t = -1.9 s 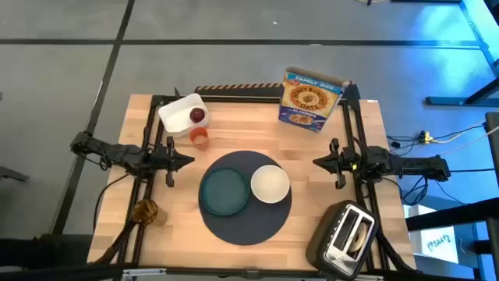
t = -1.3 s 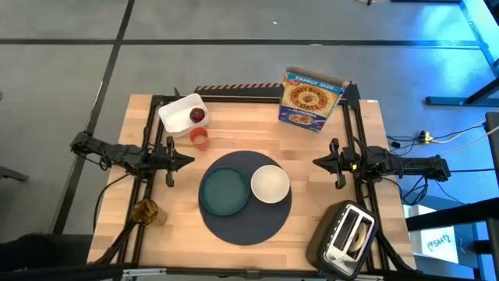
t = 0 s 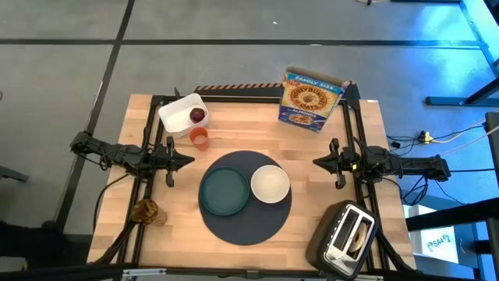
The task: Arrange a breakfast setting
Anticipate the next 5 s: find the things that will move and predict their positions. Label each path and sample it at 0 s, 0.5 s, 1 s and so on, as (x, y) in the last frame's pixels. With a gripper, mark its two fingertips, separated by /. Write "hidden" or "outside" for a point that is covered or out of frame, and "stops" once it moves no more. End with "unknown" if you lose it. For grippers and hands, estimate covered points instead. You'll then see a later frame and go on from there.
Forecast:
Honey Bunches of Oats cereal box: (310, 99) (310, 99) (310, 99) (310, 99) (310, 99) (310, 99) (310, 98) (304, 94) (298, 87) (292, 85) (286, 91)
robot's left gripper: (195, 160)/(195, 160) (195, 160)/(195, 160) (195, 158)/(195, 158) (182, 135)/(182, 135) (181, 132)/(181, 132) (208, 126)/(210, 132) (226, 120)/(230, 127) (227, 114)/(231, 122) (224, 107)/(228, 114) (232, 103)/(234, 111) (238, 89)/(243, 103)
robot's right gripper: (313, 163)/(313, 163) (322, 143)/(322, 143) (328, 130)/(328, 130) (331, 125)/(330, 123) (330, 112)/(337, 106) (338, 110)/(348, 104) (329, 103)/(346, 95) (322, 100)/(330, 95) (316, 97)/(316, 97) (318, 95)/(318, 95) (313, 100)/(313, 100)

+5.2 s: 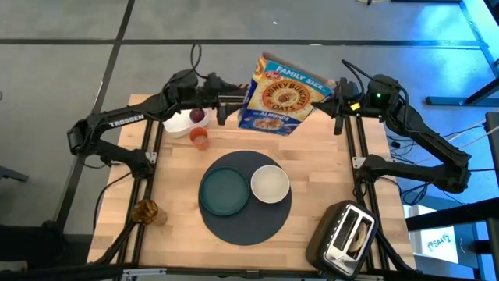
Honey Bunches of Oats cereal box: (285, 94) (285, 95) (285, 97) (284, 99) (274, 112) (252, 138) (241, 148) (242, 146) (247, 147) stops
robot's left gripper: (241, 89)/(245, 106) (249, 100)/(250, 119) (256, 104)/(259, 121) (262, 106)/(265, 118) (243, 120)/(243, 121) (223, 120)/(223, 121) (219, 124)/(219, 124) (225, 125)/(225, 125) (236, 124)/(236, 124) (239, 123)/(238, 123) (242, 124)/(241, 124)
robot's right gripper: (312, 103)/(312, 103) (312, 98)/(312, 98) (313, 93)/(313, 93) (313, 92)/(313, 92) (323, 90)/(325, 83) (342, 79)/(348, 70) (324, 87)/(330, 81) (317, 88)/(323, 83) stops

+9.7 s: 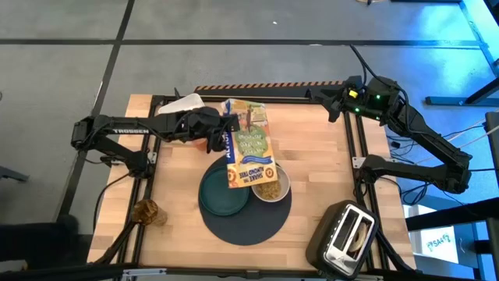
Honey Bunches of Oats cereal box: (249, 143) (249, 140) (249, 144) (253, 123) (257, 102) (264, 92) (273, 90) (282, 88) (305, 98) (317, 105) (316, 105)
robot's left gripper: (238, 120)/(237, 120) (237, 118)/(237, 118) (232, 121)/(232, 121) (229, 123)/(229, 124) (234, 113)/(234, 113) (249, 105)/(249, 105) (254, 104)/(254, 104) (252, 94)/(253, 100) (229, 89)/(234, 99) (230, 93)/(235, 103) (230, 96)/(235, 105)
robot's right gripper: (315, 96)/(320, 91) (315, 96)/(320, 91) (315, 96)/(320, 90) (315, 93)/(319, 87) (332, 83)/(337, 73) (312, 96)/(313, 85) (304, 89)/(306, 77) (301, 81)/(301, 81) (318, 105)/(318, 105) (320, 115)/(321, 115) (322, 114)/(329, 110)

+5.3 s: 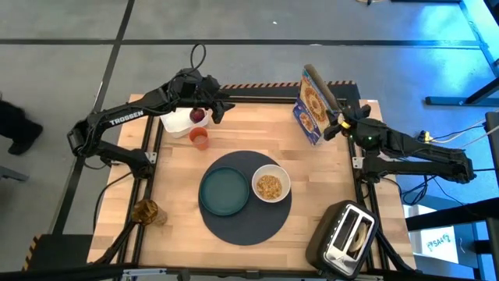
robot's left gripper: (230, 96)/(235, 105) (230, 96)/(235, 105) (230, 96)/(235, 105) (201, 94)/(208, 99) (193, 106)/(198, 108) (198, 108)/(202, 111) (224, 116)/(225, 120) (246, 154)/(246, 160) (248, 195)/(248, 201) (248, 212)/(247, 219) (248, 206)/(247, 216)
robot's right gripper: (326, 110)/(335, 105) (332, 102)/(342, 96) (335, 99)/(344, 94) (334, 92)/(343, 86) (326, 90)/(336, 85) (319, 97)/(325, 89) (302, 146)/(301, 135) (331, 194)/(325, 182) (359, 233)/(353, 223) (367, 245)/(361, 236) (369, 240)/(363, 231)

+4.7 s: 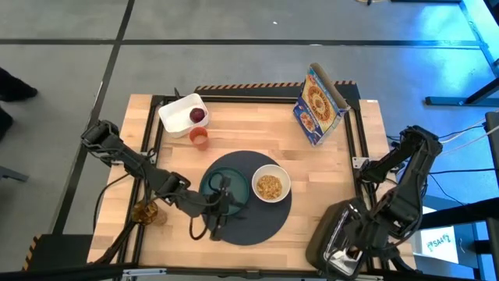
bagel half: (358, 237) (358, 237) (358, 237) (353, 232) (320, 214) (279, 192) (268, 189) (239, 171) (221, 182) (218, 186) (218, 186)
robot's left gripper: (248, 208)/(247, 217) (248, 204)/(248, 213) (249, 202)/(248, 211) (254, 200)/(253, 210) (262, 184)/(261, 200) (264, 181)/(262, 197) (263, 188)/(263, 192) (235, 168)/(235, 169) (215, 183)/(214, 185) (209, 184)/(207, 189) (201, 143)/(203, 149)
robot's right gripper: (365, 240)/(359, 231) (365, 237)/(361, 231) (367, 237)/(367, 236) (371, 235)/(371, 235) (322, 202)/(321, 202) (291, 192)/(291, 192) (287, 193)/(286, 193) (287, 182)/(287, 173) (284, 176)/(287, 166) (284, 173)/(287, 164) (286, 152)/(291, 143)

